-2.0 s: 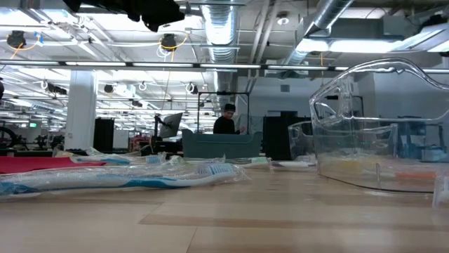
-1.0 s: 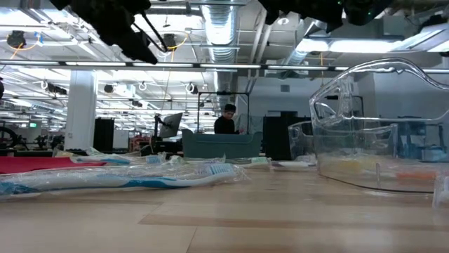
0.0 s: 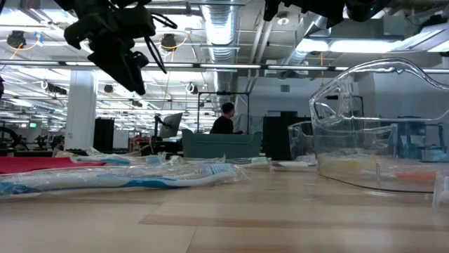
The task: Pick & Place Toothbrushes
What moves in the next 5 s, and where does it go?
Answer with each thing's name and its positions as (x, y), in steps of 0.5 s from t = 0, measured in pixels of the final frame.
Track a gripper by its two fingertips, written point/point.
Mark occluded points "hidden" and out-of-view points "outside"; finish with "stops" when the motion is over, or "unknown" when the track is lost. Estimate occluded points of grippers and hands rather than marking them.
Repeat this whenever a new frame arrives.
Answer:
green wrapped toothbrush: (220, 162) (220, 162) (220, 162) (220, 162) (220, 162) (220, 162) (220, 163) (220, 163) (213, 132) (175, 71) (161, 25)
robot's left gripper: (143, 94)/(134, 91) (148, 91)/(140, 89) (158, 87)/(150, 85) (205, 110)/(202, 112) (225, 135)/(224, 140) (220, 155)/(217, 159) (218, 160)/(216, 162) (214, 173)/(212, 175) (207, 141)/(207, 141) (192, 66)/(192, 65) (178, 3)/(178, 3)

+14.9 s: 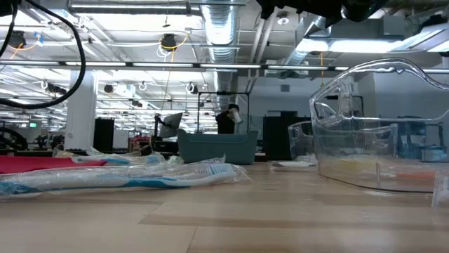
robot's left gripper: outside outside outside outside outside outside outside outside (157, 32)/(139, 34) (158, 25)/(141, 25) (158, 25)/(141, 24)

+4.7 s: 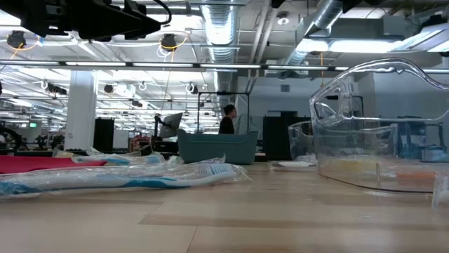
robot's left gripper: (158, 25)/(141, 24) (159, 24)/(141, 23) (161, 29)/(144, 27) (166, 50)/(168, 47) (136, 79)/(142, 69) (121, 90)/(136, 79) (115, 137)/(133, 131) (107, 143)/(126, 139) (94, 148)/(113, 147) (97, 163)/(116, 160) (98, 163)/(115, 161)

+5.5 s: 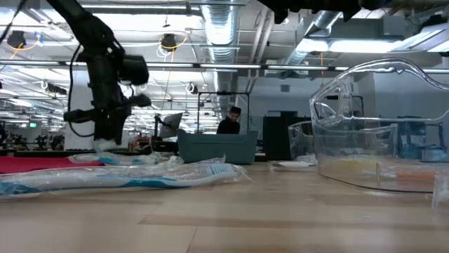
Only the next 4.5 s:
green wrapped toothbrush: (107, 145) (119, 83) (90, 66) (49, 43) hidden hidden hidden hidden hidden hidden
red cloth: (41, 164) (41, 164) (41, 164) (41, 164) (41, 164) (41, 164) (41, 164) (42, 163) (51, 162) (51, 162)
robot's left gripper: (117, 145)/(118, 145) (124, 88)/(124, 87) (91, 77)/(91, 77) (53, 61)/(52, 61) outside outside outside outside outside outside

